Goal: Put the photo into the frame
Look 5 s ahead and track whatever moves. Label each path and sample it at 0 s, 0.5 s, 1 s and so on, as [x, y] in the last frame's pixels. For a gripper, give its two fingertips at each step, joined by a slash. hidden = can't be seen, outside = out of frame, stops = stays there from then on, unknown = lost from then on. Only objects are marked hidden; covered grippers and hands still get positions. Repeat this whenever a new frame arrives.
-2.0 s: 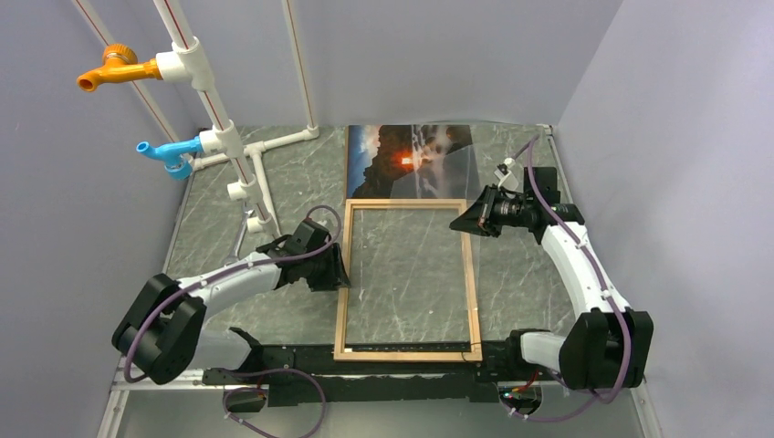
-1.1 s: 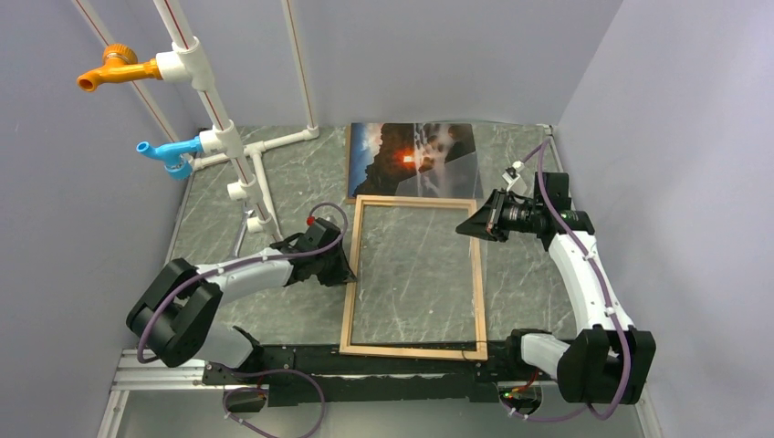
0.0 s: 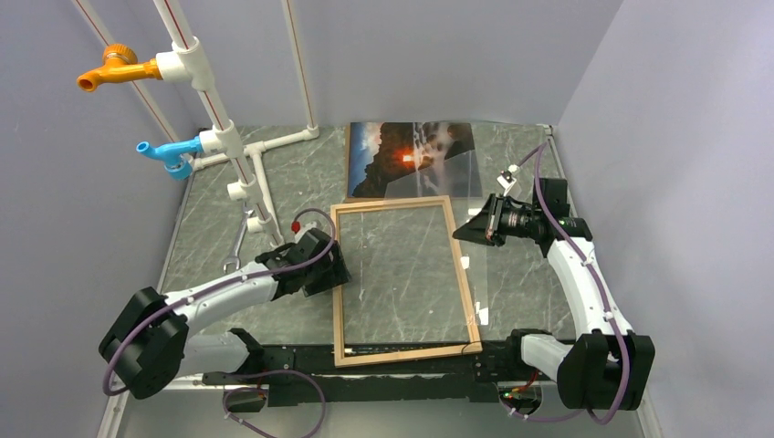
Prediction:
clear plastic sheet: [420, 253] [406, 253] [400, 256] [399, 260] [397, 263] [397, 265] [398, 266] [398, 268] stops
robot's left gripper: [326, 286]/[350, 277] [319, 289]/[335, 282] [320, 294]/[331, 289] stops
robot's right gripper: [454, 233]/[455, 233] [437, 234]/[437, 234] [425, 237]/[426, 237] [420, 246]/[420, 246] [418, 248]/[418, 248] [419, 249]/[419, 249] [420, 249]/[420, 249] [418, 250]/[419, 250] [419, 252]/[419, 252] [421, 257]/[421, 257] [417, 257]/[426, 262]

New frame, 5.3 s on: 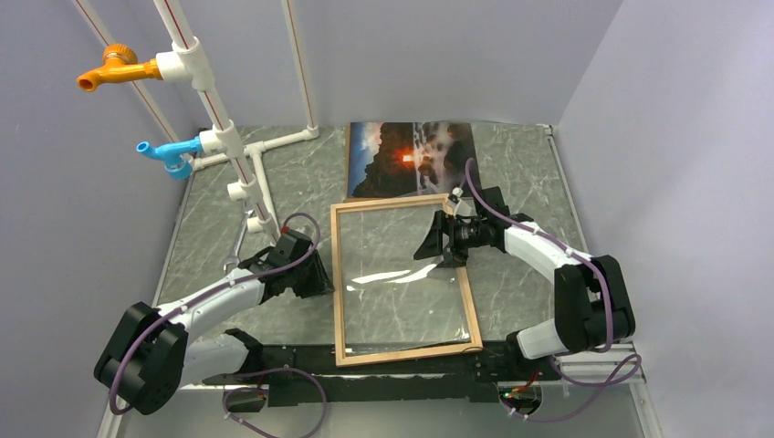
robot's left gripper: [325, 291]/[333, 288] [326, 290]/[333, 288] [326, 290]/[333, 288] [326, 290]/[334, 288] [327, 290]/[334, 287] [318, 291]/[338, 285] [323, 289]/[341, 284] [343, 284]/[347, 284] [347, 281]/[352, 280] [330, 272]/[335, 272] [327, 280]/[332, 280]
robot's right gripper: [414, 257]/[430, 265] [417, 262]/[439, 271] [422, 267]/[448, 275] [427, 266]/[455, 274] [433, 264]/[463, 271] [436, 259]/[466, 266] [435, 254]/[466, 261] [436, 253]/[467, 260] stops

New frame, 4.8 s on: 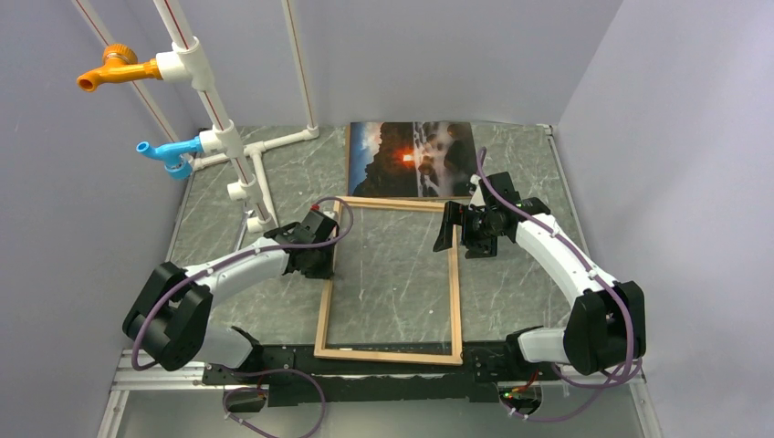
robot's left gripper: [327, 276]/[332, 276] [328, 286]/[332, 286] [318, 277]/[350, 275] [350, 205]/[384, 207] [347, 183]/[373, 180] [348, 189]/[369, 185] [346, 190]/[369, 184] [347, 189]/[369, 184] [364, 191]/[381, 186] stops
robot's right gripper: [435, 248]/[465, 255] [433, 244]/[463, 251] [434, 236]/[463, 244] [460, 195]/[483, 214] [465, 173]/[487, 191] [465, 174]/[483, 190] [465, 176]/[481, 190] [464, 176]/[480, 190] [461, 176]/[476, 190] [454, 177]/[465, 194] [466, 157]/[473, 178]

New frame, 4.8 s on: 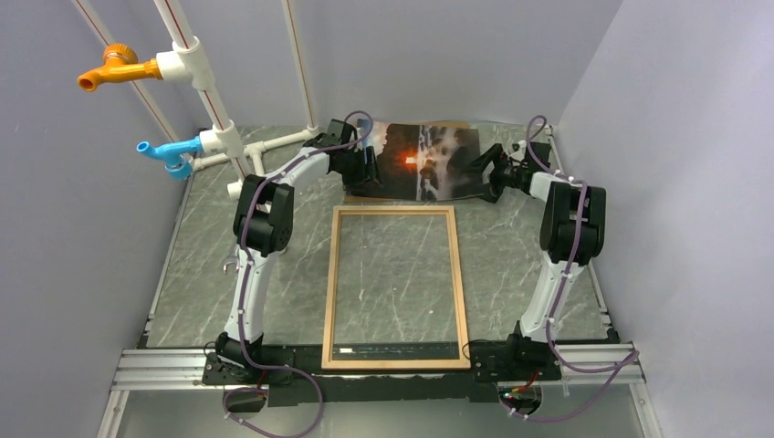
sunset photo with white back: [418, 161] [416, 160] [418, 163] [406, 195] [391, 231] [388, 242] stops
robot's left gripper: [367, 192]/[384, 187] [367, 192]/[383, 187] [363, 196]/[383, 191] [375, 206]/[402, 209] [346, 263]/[374, 261] [333, 291]/[361, 286] [305, 297]/[333, 286] [312, 284]/[331, 271] [318, 269]/[325, 264] [322, 258]/[322, 258] [325, 243]/[325, 243]
robot's right gripper: [460, 169]/[468, 190] [466, 156]/[470, 174] [465, 173]/[465, 173] [467, 185]/[467, 185] [428, 251]/[431, 255] [414, 272]/[433, 286] [424, 283]/[449, 298] [431, 280]/[456, 294] [430, 277]/[456, 290] [425, 262]/[455, 269] [384, 267]/[418, 251]

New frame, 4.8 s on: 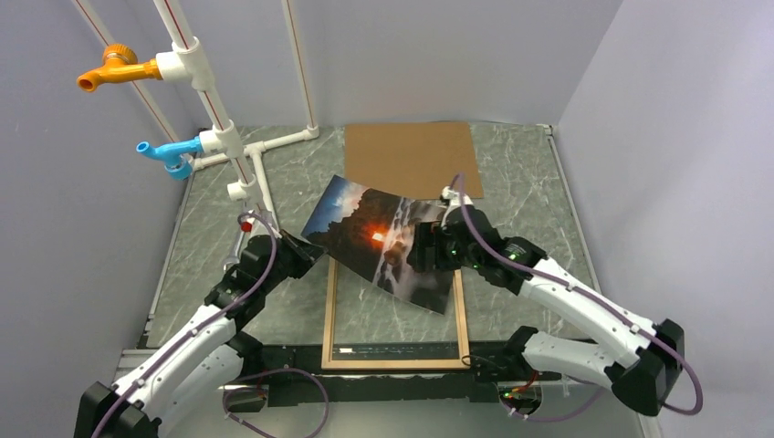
sunset photo with white back: [385, 242] [382, 246] [381, 246] [382, 250] [382, 253] [381, 257] [380, 261] [390, 273] [403, 286] [403, 283] [398, 280]
robot's left gripper: [325, 248]/[325, 248] [328, 242]/[328, 242] [326, 239]/[326, 239] [325, 242]/[329, 238] [313, 241]/[330, 222] [301, 237]/[324, 222] [305, 242]/[331, 227] stops
robot's right gripper: [408, 259]/[441, 254] [354, 279]/[386, 255] [352, 274]/[372, 258] [368, 272]/[369, 271] [361, 261]/[362, 261] [398, 199]/[399, 199] [395, 221]/[395, 221] [416, 255]/[416, 255] [445, 271]/[445, 271] [446, 270]/[446, 270] [440, 264]/[440, 265]

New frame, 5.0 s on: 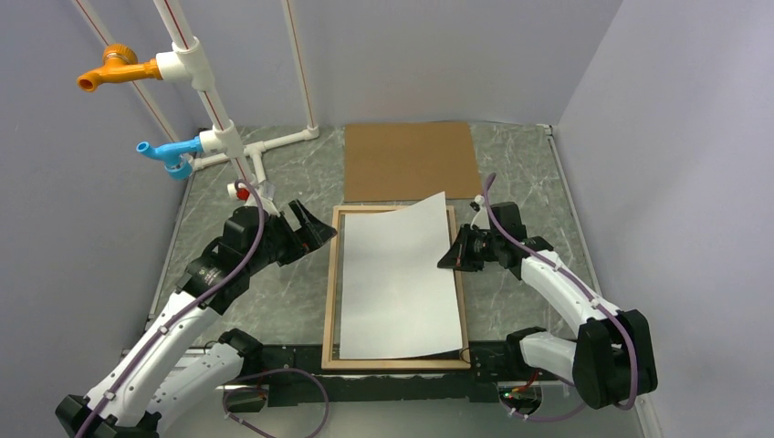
robot's left gripper: [308, 244]/[334, 230] [309, 245]/[336, 231] [310, 245]/[337, 232] [311, 245]/[338, 232] [311, 245]/[338, 232] [312, 246]/[339, 233] [315, 247]/[345, 236] [332, 250]/[367, 247] [363, 202]/[395, 207] [327, 189]/[356, 185] [347, 188]/[372, 181]
robot's right gripper: [439, 264]/[439, 264] [437, 263]/[437, 263] [436, 263]/[436, 263] [433, 263]/[434, 264] [433, 268]/[434, 268] [426, 264]/[444, 274] [430, 263]/[458, 272] [433, 240]/[464, 248] [463, 195]/[489, 211] [475, 175]/[498, 193] [459, 173]/[482, 189]

